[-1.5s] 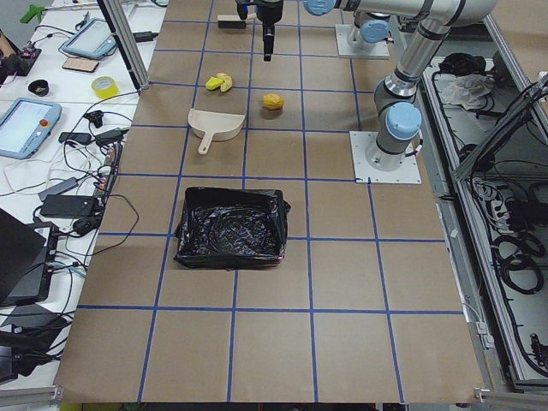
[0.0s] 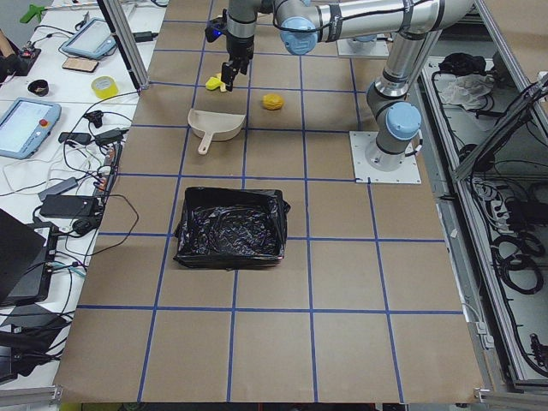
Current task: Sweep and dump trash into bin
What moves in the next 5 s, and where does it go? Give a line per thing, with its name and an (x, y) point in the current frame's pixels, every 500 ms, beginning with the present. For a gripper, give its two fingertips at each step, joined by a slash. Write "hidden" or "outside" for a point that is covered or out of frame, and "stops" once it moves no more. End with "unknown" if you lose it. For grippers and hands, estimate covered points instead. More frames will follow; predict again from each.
hand brush with black bristles: (239, 19) (239, 19) (239, 19) (239, 19) (239, 19) (239, 19) (238, 16) (237, 17) (233, 29) (236, 48) (236, 61)
robot's left gripper: (230, 91)/(243, 75) (211, 106)/(232, 96) (202, 126)/(225, 120) (199, 139)/(223, 135) (190, 136)/(214, 138) (196, 139)/(219, 140) (193, 143)/(217, 143) (193, 147)/(216, 147) (198, 149)/(219, 148) (204, 148)/(213, 148) (205, 145)/(213, 145)
robot's right gripper: outside outside (255, 11)/(254, 0) (258, 19)/(258, 9) (260, 21)/(260, 13) (261, 21)/(261, 16) (264, 20)/(264, 18) (260, 15)/(260, 12) (258, 32)/(258, 29) (262, 54)/(262, 51) (261, 65)/(262, 62)

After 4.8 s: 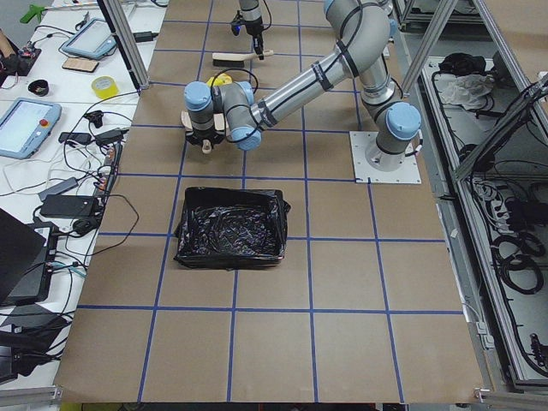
beige dustpan: (208, 124) (209, 122) (210, 120) (211, 118) (211, 118) (211, 118) (213, 120) (220, 124) (237, 126) (250, 127) (254, 126)
hand brush with black bristles: (237, 58) (235, 65) (233, 72) (231, 77) hidden hidden hidden (225, 67) (253, 70) (275, 76) (286, 85)
yellow sponge piece: (213, 83) hidden hidden hidden hidden hidden hidden hidden hidden (236, 125) (239, 125)
pale yellow curved slice: (225, 81) hidden hidden hidden (214, 109) hidden hidden hidden hidden hidden (242, 121)
robot's left gripper: (204, 147)/(213, 147) (205, 142)/(213, 142) (205, 140)/(213, 140) (205, 140)/(214, 140) (206, 140)/(214, 140) (205, 140)/(214, 140) (206, 140)/(215, 140) (214, 147)/(222, 147) (234, 148)/(242, 148) (246, 149)/(254, 148) (250, 148)/(258, 148)
robot's right gripper: (263, 61)/(263, 58) (260, 68)/(261, 64) (260, 73)/(261, 70) (253, 84)/(254, 81) (247, 95)/(248, 92) (241, 104)/(243, 101) (240, 101)/(242, 98) (250, 73)/(252, 70) (282, 68)/(283, 65) (303, 81)/(303, 78) (310, 89)/(310, 86)

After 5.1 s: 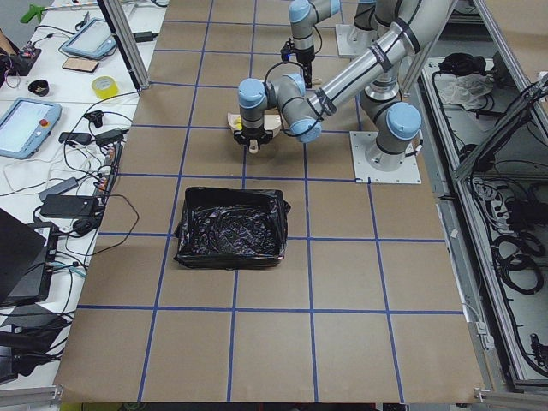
beige dustpan: (254, 126) (253, 127) (252, 128) (251, 129) (246, 132) (240, 135) (235, 137) (229, 133) (229, 145) (232, 164) (234, 183)
hand brush with black bristles: (287, 86) hidden hidden hidden hidden hidden (231, 7) (232, 10) (233, 12) stops
orange-yellow potato-shaped item: hidden hidden hidden (265, 125) hidden hidden hidden (230, 127) (232, 136) (236, 148) (240, 161)
yellow sponge piece: (240, 125) (239, 126) (238, 127) (237, 128) (234, 131) (231, 133) (227, 135) (223, 132) (223, 147) (225, 170) (227, 194)
pale yellow curved slice: (242, 121) (241, 122) (240, 122) (239, 123) (235, 126) (231, 129) (227, 131) (222, 128) (220, 141) (221, 161) (222, 182)
robot's left gripper: (250, 148)/(259, 147) (251, 148)/(259, 147) (250, 148)/(258, 147) (248, 150)/(256, 150) (243, 151)/(252, 150) (241, 151)/(250, 150) (241, 151)/(250, 150) (239, 150)/(247, 148) (236, 147)/(245, 144) (240, 165)/(248, 160) (263, 206)/(270, 198)
robot's right gripper: (310, 90)/(310, 86) (305, 100)/(306, 97) (294, 115)/(295, 112) (291, 108)/(292, 105) (282, 68)/(282, 64) (264, 26)/(264, 23) (258, 10)/(258, 7) (256, 11)/(257, 9) (255, 15)/(256, 12) stops

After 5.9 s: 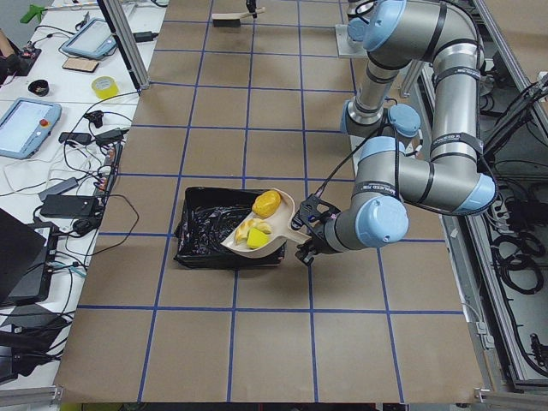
beige dustpan: (263, 226) (261, 236) (255, 234) (242, 209) (229, 178) (219, 137) (211, 113) (211, 116) (215, 119) (216, 124) (215, 130)
orange-yellow potato-shaped item: (266, 203) (260, 209) (256, 213) stops
yellow sponge piece: (257, 239) (248, 241) (243, 244) (247, 247) stops
pale yellow curved slice: (251, 228) (245, 234) (242, 238) (244, 234) stops
robot's left gripper: (299, 248)/(306, 238) (286, 248)/(295, 239) (271, 245)/(282, 238) (256, 223)/(268, 218) (224, 171)/(236, 169) (206, 128)/(217, 128) (199, 120)/(209, 120) (198, 122)/(207, 124) (205, 127)/(213, 128) (204, 125)/(214, 127) (202, 125)/(223, 128)
robot's right gripper: (256, 20)/(256, 16) (255, 20)/(256, 12) (254, 15)/(255, 7) (253, 3)/outside outside outside outside outside stops

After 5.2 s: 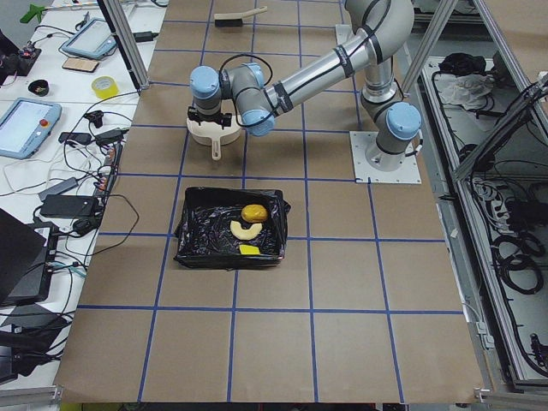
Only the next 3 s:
robot's left gripper: (202, 124)/(223, 127) (201, 121)/(225, 122) (206, 102)/(230, 97) (228, 81)/(249, 69) (245, 66)/(258, 51) (245, 69)/(249, 51) (249, 74)/(248, 57)

